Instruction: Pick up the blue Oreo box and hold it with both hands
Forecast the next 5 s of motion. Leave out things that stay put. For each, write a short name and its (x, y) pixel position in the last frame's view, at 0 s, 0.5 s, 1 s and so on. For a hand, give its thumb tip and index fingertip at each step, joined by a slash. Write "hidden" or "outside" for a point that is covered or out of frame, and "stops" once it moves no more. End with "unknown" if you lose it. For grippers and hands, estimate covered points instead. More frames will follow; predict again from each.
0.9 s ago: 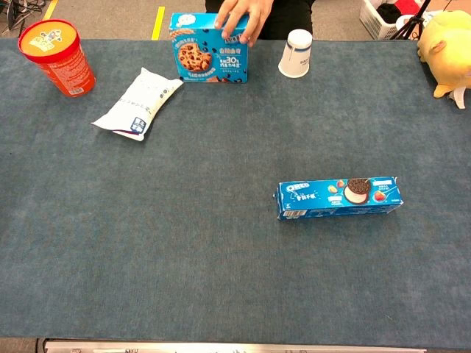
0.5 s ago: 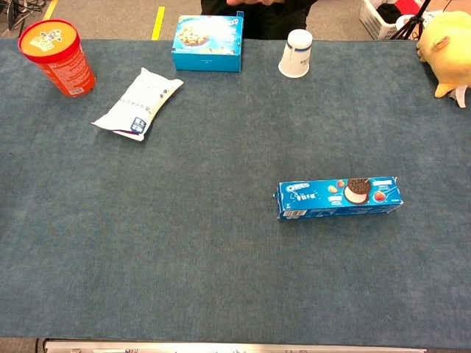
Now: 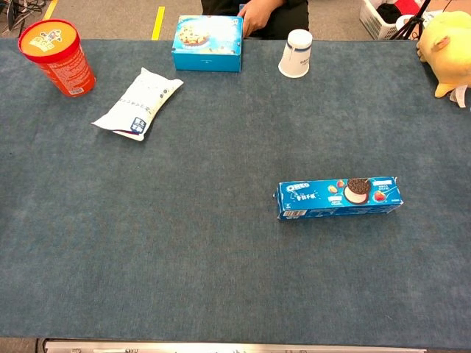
blue Oreo box: (339, 199) (339, 199) (339, 199) (339, 199) (339, 199) (340, 200) (343, 198) (338, 179) (324, 149) (300, 126) (268, 120)
blue and white snake puzzle toy: (241, 16) (242, 19) (239, 21) (240, 17) (249, 21) (251, 20) (248, 18) (247, 14) (247, 11) (247, 14) (246, 16)
left robot hand: outside outside outside outside outside outside outside outside (27, 175)/(34, 142) (70, 188)/(84, 134) (119, 175)/(137, 110)
right robot hand: outside (458, 199)/(436, 134) (426, 210)/(400, 152) (404, 215)/(377, 159) (386, 218)/(360, 168) (378, 219)/(360, 182) (378, 217)/(365, 182) (374, 201)/(364, 164) (362, 172)/(353, 132) (341, 146)/(330, 106) (310, 138)/(297, 99)
human hand on the right: (238, 15)/(241, 37) (244, 20)/(243, 37) (243, 20)/(244, 38) (236, 15)/(243, 26) (246, 18)/(244, 30) (245, 21)/(244, 33) (244, 20)/(247, 30) (244, 16)/(245, 31) (244, 14)/(244, 30) (243, 17)/(248, 28) (242, 18)/(248, 27)

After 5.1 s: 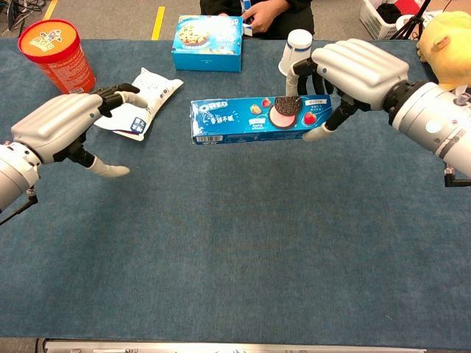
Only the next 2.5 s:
blue Oreo box: (261, 120) (241, 124) (230, 129) (219, 128) (217, 133) (215, 135)
left robot hand: (128, 171)/(146, 105) (148, 171)/(167, 104) (164, 166)/(180, 94) (176, 165)/(188, 96) (180, 163)/(184, 114) (180, 154)/(177, 118)
right robot hand: (304, 137)/(291, 99) (282, 140)/(269, 103) (271, 145)/(259, 108) (259, 145)/(248, 109) (257, 149)/(245, 114) (256, 152)/(244, 116)

